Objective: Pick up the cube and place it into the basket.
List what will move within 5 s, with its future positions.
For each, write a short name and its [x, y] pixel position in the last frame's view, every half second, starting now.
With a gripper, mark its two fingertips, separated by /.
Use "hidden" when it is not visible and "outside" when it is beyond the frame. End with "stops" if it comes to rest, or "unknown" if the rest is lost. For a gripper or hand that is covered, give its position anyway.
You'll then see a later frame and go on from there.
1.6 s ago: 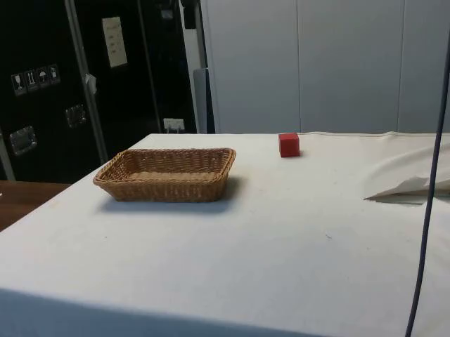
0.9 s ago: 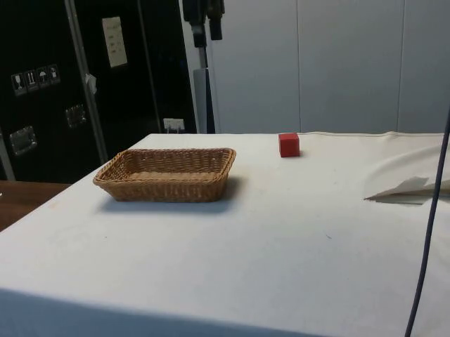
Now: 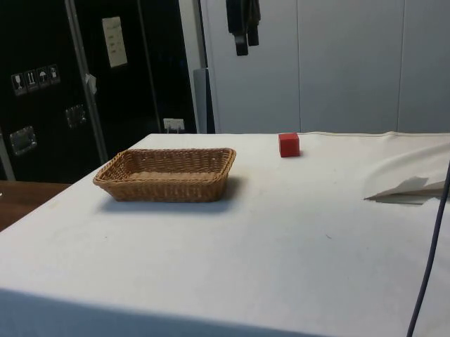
black robot gripper: [243, 55]/[254, 44] [256, 59]/[266, 49] [269, 64]/[277, 55] [279, 73]/[285, 64] [288, 83]/[292, 74] [289, 99]/[292, 89] [289, 112]/[292, 102] [290, 123]/[290, 112] [290, 132]/[290, 121] [291, 139]/[289, 128] [292, 144]/[288, 134]

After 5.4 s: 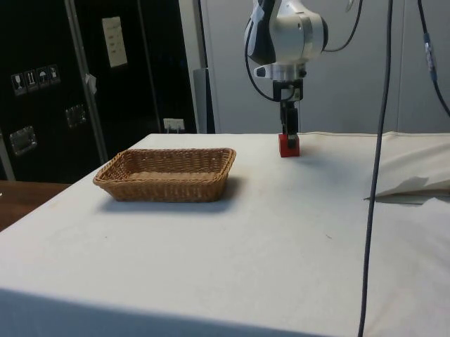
red cube: [289, 145] [289, 145] [290, 146] [277, 136] [257, 124] [238, 113] [222, 110] [206, 107] [193, 106] [181, 107] [169, 116]
black robot gripper: [292, 147]/[288, 136] [292, 147]/[288, 136] [291, 145]/[288, 139] [278, 137]/[277, 131] [258, 126]/[257, 120] [239, 116]/[240, 111] [222, 112]/[223, 107] [206, 109]/[207, 104] [193, 108]/[194, 104] [180, 109]/[182, 104] [168, 118]/[172, 112]

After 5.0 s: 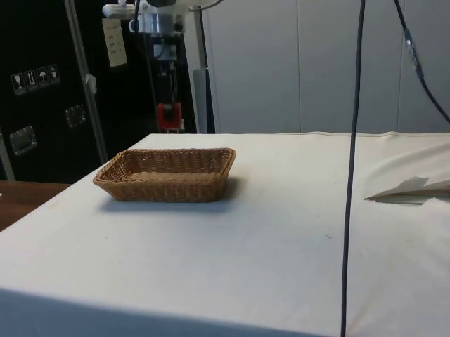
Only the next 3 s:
red cube: [169, 116] [162, 137] [158, 158] [159, 169] stops
black robot gripper: [168, 118]/[172, 112] [160, 138]/[164, 132] [156, 160]/[161, 153] [156, 172]/[162, 164] [156, 174]/[164, 164] [150, 166]/[159, 153] [145, 154]/[154, 143]

